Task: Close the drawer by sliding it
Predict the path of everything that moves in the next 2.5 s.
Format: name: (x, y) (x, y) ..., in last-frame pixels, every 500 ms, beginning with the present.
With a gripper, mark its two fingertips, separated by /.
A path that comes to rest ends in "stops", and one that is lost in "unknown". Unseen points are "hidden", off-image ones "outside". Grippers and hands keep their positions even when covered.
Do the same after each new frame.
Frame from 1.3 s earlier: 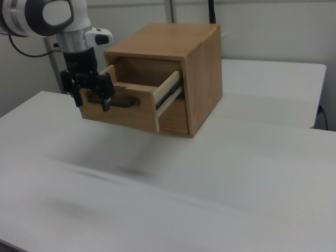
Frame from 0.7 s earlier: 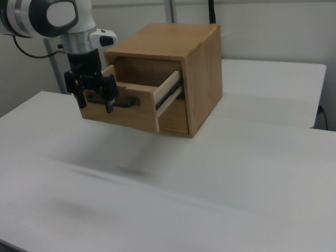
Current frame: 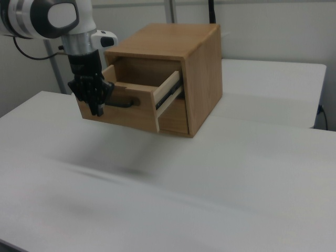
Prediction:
wooden drawer with black handle: (129, 98) (129, 98) (137, 91) (145, 83) (147, 80) (149, 78)
gripper: (102, 115)/(96, 114) (104, 115)/(104, 114) (117, 103)/(117, 103) (134, 91)/(134, 91) (142, 86)/(142, 86) (140, 86)/(137, 86)

